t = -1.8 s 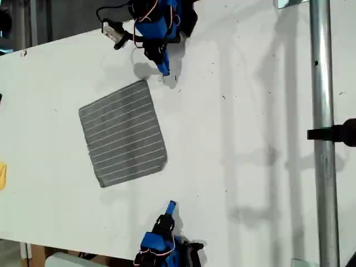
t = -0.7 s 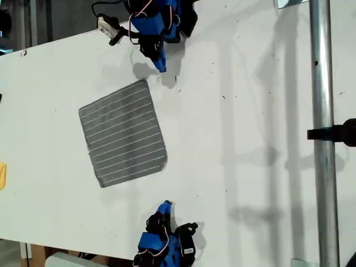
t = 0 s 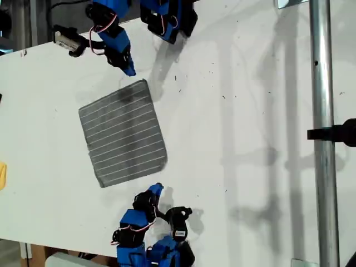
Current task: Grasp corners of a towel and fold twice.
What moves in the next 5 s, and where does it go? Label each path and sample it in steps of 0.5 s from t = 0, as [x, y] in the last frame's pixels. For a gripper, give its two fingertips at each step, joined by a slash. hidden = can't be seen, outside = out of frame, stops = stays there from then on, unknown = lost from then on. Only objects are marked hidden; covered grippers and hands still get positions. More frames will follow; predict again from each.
gray striped towel: [123, 133] [123, 133] [123, 133] [123, 133] [123, 133] [124, 133] [125, 134] [125, 135] [126, 136] [127, 137] [151, 142]
robot's left gripper: [158, 181]/[158, 181] [143, 174]/[143, 174] [143, 174]/[143, 174] [144, 173]/[144, 173] [144, 173]/[144, 173] [145, 173]/[145, 178] [152, 161]/[147, 172] [161, 160]/[157, 172] [165, 164]/[164, 166] [165, 168]/[165, 168] [174, 185]/[174, 186]
robot's right gripper: [132, 70]/[132, 70] [114, 68]/[114, 69] [125, 71]/[126, 85] [134, 76]/[135, 89] [142, 81]/[143, 88] [144, 84]/[144, 84] [146, 86]/[146, 86] [145, 87]/[145, 87] [142, 89]/[142, 89] [146, 92]/[146, 92] [180, 94]/[181, 95]

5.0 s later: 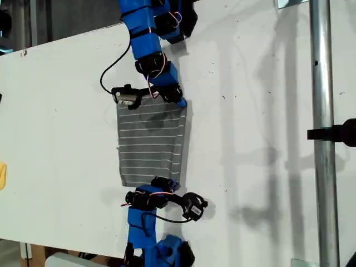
gray striped towel: [151, 142] [157, 143] [151, 145] [146, 148] [143, 149] [143, 149] [144, 150] [144, 149] stops
robot's left gripper: [174, 185]/[174, 186] [176, 191]/[176, 191] [137, 186]/[137, 186] [133, 185]/[133, 185] [134, 183]/[134, 184] [135, 187]/[135, 187] [137, 188]/[137, 189] [138, 187]/[138, 188] [147, 185]/[147, 185] [140, 191]/[140, 191] [146, 190]/[145, 190]
robot's right gripper: [180, 94]/[181, 95] [181, 98]/[181, 98] [126, 90]/[126, 90] [123, 97]/[123, 97] [126, 94]/[127, 107] [135, 105]/[136, 118] [134, 109]/[135, 117] [132, 110]/[132, 110] [135, 110]/[135, 110] [130, 106]/[130, 106] [142, 103]/[142, 103]

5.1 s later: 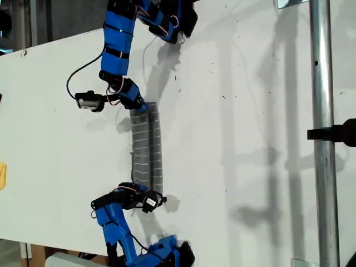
gray striped towel: [147, 149] [147, 150] [147, 150] [147, 150] [147, 150] [147, 150] [146, 160] [159, 115] [161, 116] [162, 121] [164, 126]
robot's left gripper: [146, 190]/[146, 191] [149, 191]/[148, 198] [152, 207]/[150, 223] [157, 211]/[157, 220] [165, 201]/[165, 204] [166, 200]/[166, 204] [166, 201]/[166, 204] [166, 201]/[167, 205] [167, 202]/[167, 205] [168, 203]/[170, 206] [168, 203]/[170, 206]
robot's right gripper: [143, 104]/[143, 104] [148, 108]/[148, 108] [148, 99]/[149, 106] [158, 63]/[155, 76] [155, 70]/[151, 82] [148, 94]/[145, 108] [147, 114]/[145, 123] [155, 70]/[155, 71] [154, 109]/[154, 109] [143, 134]/[139, 141] [155, 79]/[151, 84]

